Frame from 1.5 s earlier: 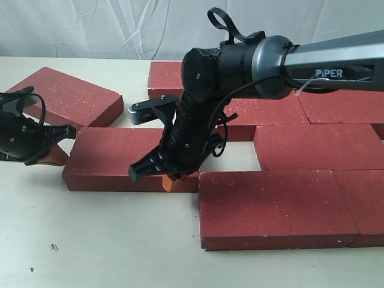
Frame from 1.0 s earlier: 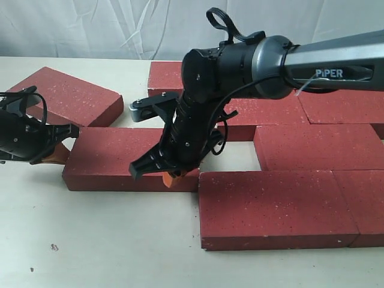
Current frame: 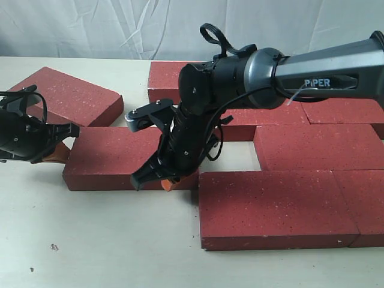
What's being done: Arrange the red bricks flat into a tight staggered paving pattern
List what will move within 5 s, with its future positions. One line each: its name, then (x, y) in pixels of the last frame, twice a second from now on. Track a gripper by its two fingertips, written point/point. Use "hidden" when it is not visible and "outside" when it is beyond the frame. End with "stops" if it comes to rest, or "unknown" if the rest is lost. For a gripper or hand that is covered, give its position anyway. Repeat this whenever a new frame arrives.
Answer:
red brick: (134, 158) (134, 157) (135, 156) (135, 155) (135, 155) (138, 155) (151, 157) (164, 157) (164, 157) (176, 157) (187, 156)
robot's left gripper: (73, 159)/(73, 159) (75, 159)/(75, 159) (82, 156)/(82, 156) (64, 154)/(65, 154) (69, 157)/(69, 157) (78, 159)/(78, 159) (90, 163)/(90, 163) (106, 168)/(106, 168) (91, 161)/(91, 161) (105, 166)/(105, 166) (125, 162)/(126, 162)
robot's right gripper: (164, 187)/(164, 187) (146, 180)/(146, 180) (175, 127)/(175, 127) (180, 146)/(180, 146) (176, 184)/(176, 184) (171, 167)/(171, 167) (185, 124)/(185, 124) (184, 122)/(184, 122) (189, 120)/(189, 120) (226, 110)/(226, 110) (245, 107)/(245, 107)

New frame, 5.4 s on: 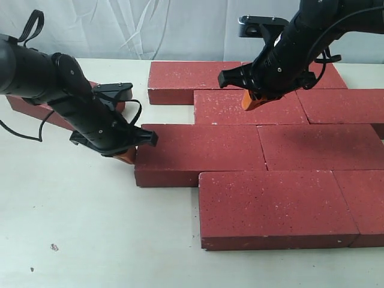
red brick: (67, 101) (67, 101) (67, 101) (67, 101) (67, 101) (67, 101) (67, 101) (67, 102) (76, 103) (82, 103) (84, 103)
robot's left gripper: (138, 161)/(138, 161) (140, 163)/(140, 163) (124, 162)/(124, 162) (94, 126)/(94, 126) (64, 82)/(64, 82) (39, 57)/(39, 57) (6, 62)/(6, 62) (19, 73)/(19, 72) (31, 88)/(31, 88) (35, 88)/(35, 88) (37, 91)/(37, 91)
robot's right gripper: (245, 107)/(245, 107) (244, 105)/(244, 105) (244, 105)/(244, 105) (244, 105)/(244, 105) (243, 110)/(243, 110) (241, 117)/(241, 117) (241, 114)/(241, 114) (227, 104)/(227, 104) (211, 98)/(211, 98) (182, 101)/(182, 101) (133, 96)/(133, 96)

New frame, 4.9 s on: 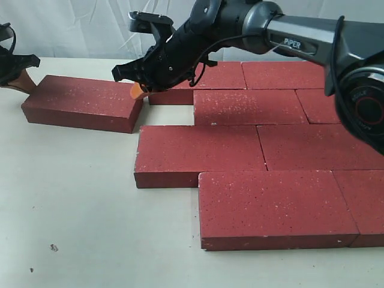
red brick: (84, 103) (85, 103) (85, 105) (87, 108) (90, 112) (93, 116) (94, 118) stops
robot's left gripper: (37, 91)/(37, 91) (37, 91)/(38, 91) (37, 90)/(37, 90) (38, 89)/(38, 89) (43, 95)/(43, 95) (46, 94)/(46, 94) (38, 100)/(38, 100) (43, 102)/(43, 102) (53, 100)/(54, 100) (38, 102)/(38, 102) (27, 103)/(27, 103)
robot's right gripper: (133, 94)/(133, 94) (120, 97)/(120, 97) (115, 108)/(115, 108) (114, 115)/(114, 115) (127, 111)/(127, 111) (138, 108)/(138, 108) (145, 76)/(145, 76) (165, 94)/(165, 94) (162, 112)/(162, 112) (162, 115)/(162, 115) (163, 116)/(163, 116)

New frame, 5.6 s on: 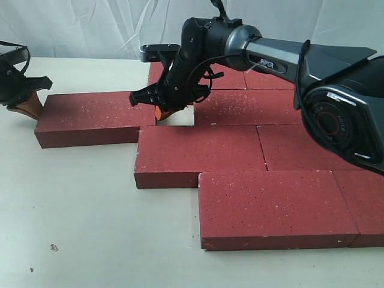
red brick: (98, 118) (103, 117) (120, 117) (132, 116) (136, 114) stops
robot's left gripper: (46, 119)/(47, 119) (48, 117)/(48, 117) (71, 119)/(71, 119) (89, 120)/(89, 120) (90, 117)/(90, 117) (88, 114)/(88, 114) (82, 115)/(82, 114) (79, 118)/(79, 118) (66, 117)/(66, 117) (42, 132)/(42, 132) (32, 126)/(33, 126)
robot's right gripper: (158, 116)/(158, 116) (173, 107)/(173, 107) (177, 99)/(177, 99) (177, 98)/(177, 98) (178, 99)/(178, 99) (190, 113)/(190, 113) (182, 102)/(182, 102) (183, 108)/(183, 108) (184, 112)/(184, 112) (163, 113)/(163, 113) (163, 100)/(163, 100)

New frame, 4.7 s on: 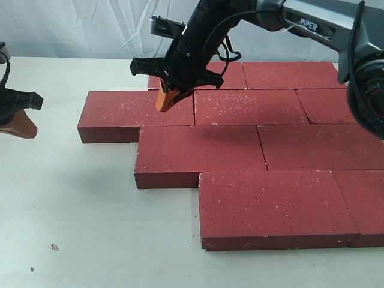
robot's left gripper: (34, 133)/(34, 133) (39, 120)/(39, 120) (65, 114)/(65, 114) (68, 105)/(69, 105) (69, 102)/(70, 102) stops
robot's right gripper: (158, 107)/(158, 107) (174, 105)/(174, 105) (215, 106)/(215, 106) (310, 94)/(310, 94) (383, 97)/(383, 97) outside outside outside outside outside outside

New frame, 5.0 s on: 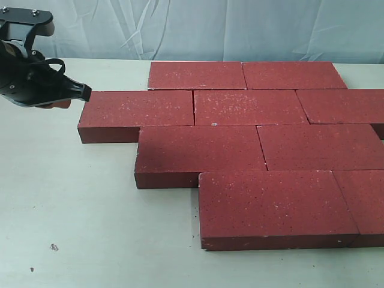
robot's left gripper: (68, 102)/(68, 102) (68, 102)/(68, 102) (68, 102)/(68, 102) (68, 101)/(68, 102) (68, 101)/(69, 101) (68, 100)/(69, 101) (45, 69)/(46, 69) outside outside outside outside

